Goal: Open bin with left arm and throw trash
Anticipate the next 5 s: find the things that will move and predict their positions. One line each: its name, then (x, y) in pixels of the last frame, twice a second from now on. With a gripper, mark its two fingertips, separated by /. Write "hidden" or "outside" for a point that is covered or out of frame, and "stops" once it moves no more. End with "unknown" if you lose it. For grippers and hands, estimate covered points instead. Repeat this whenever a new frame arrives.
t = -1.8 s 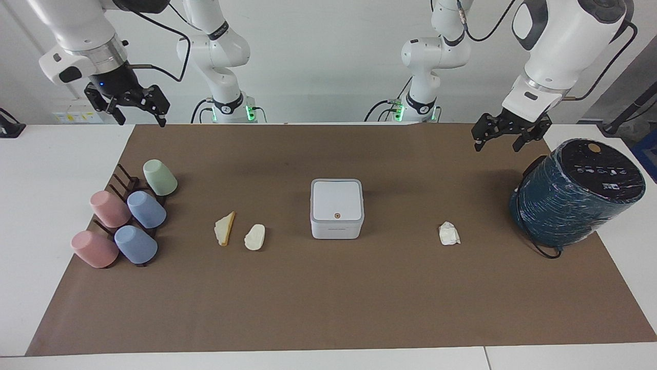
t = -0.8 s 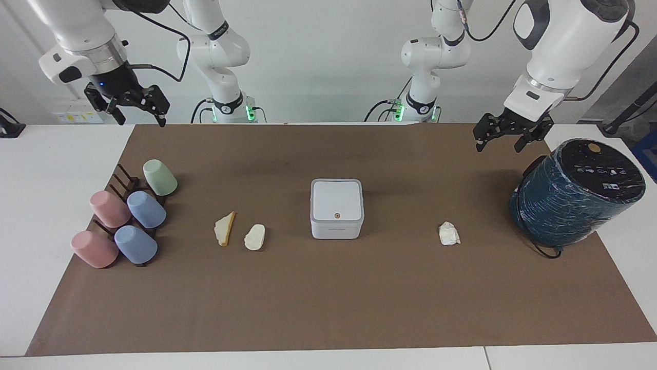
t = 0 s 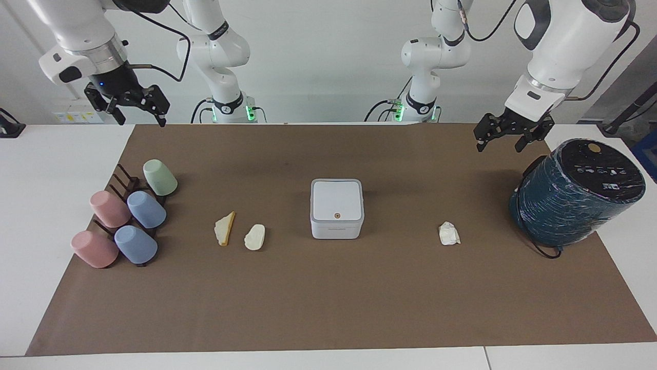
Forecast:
robot's left gripper: (482, 149)/(518, 149) (463, 149)/(500, 150) (400, 151)/(422, 150) (370, 162)/(371, 162) (351, 186)/(352, 186) (345, 199)/(346, 199) (340, 211)/(341, 211) (337, 219)/(337, 219) (337, 219)/(337, 219) (341, 203)/(342, 203) (351, 173)/(351, 173)
robot's right gripper: (124, 122)/(162, 124) (124, 122)/(162, 124) (124, 122)/(162, 124) (124, 122)/(162, 124) (123, 122)/(161, 124) (124, 128)/(161, 129) (149, 157)/(185, 156) (183, 206)/(217, 202) (194, 240)/(226, 233) (207, 241)/(234, 234) (214, 240)/(234, 234)

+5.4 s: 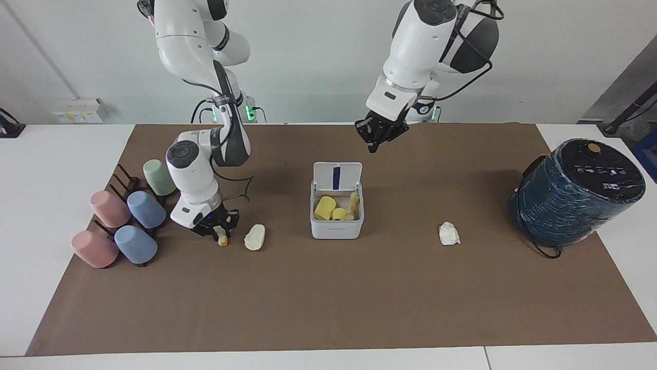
bread wedge with crust: (223, 230) (223, 232) (225, 227) (254, 222) (298, 218) (329, 208) (335, 203) (336, 208) stops
crumpled white tissue: (449, 233) (449, 233) (449, 233) (449, 233) (449, 233) (449, 233) (449, 233) (449, 233) (447, 234) (440, 230) (405, 214)
robot's left gripper: (373, 151)/(373, 150) (438, 146)/(438, 146) (473, 145)/(474, 145) (469, 144)/(482, 144) (456, 161)/(491, 161) (450, 192)/(482, 191) (445, 218)/(474, 217) (439, 232)/(463, 231) (446, 234)/(450, 234) (451, 230)/(452, 230) (403, 214)/(404, 214)
robot's right gripper: (217, 239)/(228, 236) (220, 240)/(227, 239) (217, 234)/(222, 234) (241, 230)/(245, 230) (298, 226)/(302, 226) (322, 217)/(326, 217) (328, 211)/(332, 210) (326, 209)/(334, 208) (316, 207)/(342, 205) (279, 217)/(309, 216) (217, 223)/(249, 220)

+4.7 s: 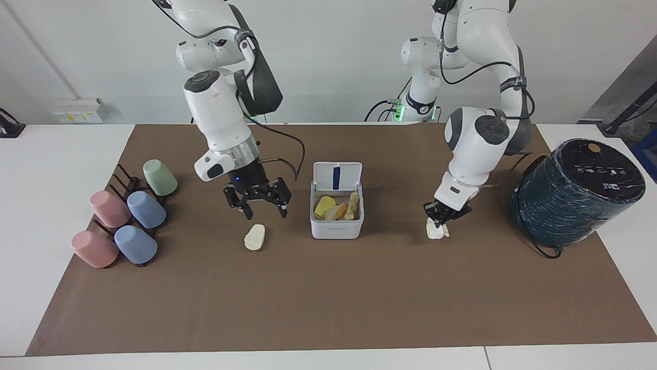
pale oval bread piece: (255, 237) (255, 237) (255, 237) (255, 237) (255, 238) (254, 233) (274, 219) (309, 207) (330, 202) (336, 202) (329, 207)
crumpled white tissue: (436, 228) (388, 207) (345, 195) (342, 202) (334, 199) (328, 200) stops
robot's left gripper: (440, 227)/(441, 227) (391, 203)/(392, 203) (346, 192)/(347, 192) (342, 201)/(343, 200) (335, 199)/(357, 195) (375, 194)/(401, 186) (443, 182)/(472, 176) (469, 160)/(503, 159) (465, 156)/(500, 157) (462, 159)/(497, 160) (461, 160)/(497, 162)
robot's right gripper: (254, 218)/(285, 216) (217, 228)/(249, 224) (228, 244)/(257, 239) (240, 244)/(268, 237) (249, 243)/(262, 239) (254, 236)/(257, 235) (270, 220)/(274, 220) (316, 205)/(320, 205) (331, 203)/(334, 203) (332, 200)/(343, 200) (323, 197)/(348, 199)

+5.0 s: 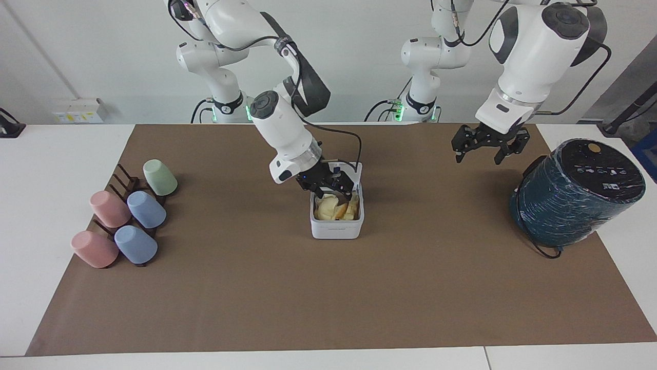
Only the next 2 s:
robot's right gripper: (323, 197)/(349, 199) (281, 218)/(311, 218) (210, 218)/(243, 222) (162, 180)/(198, 184) (121, 140)/(157, 144)

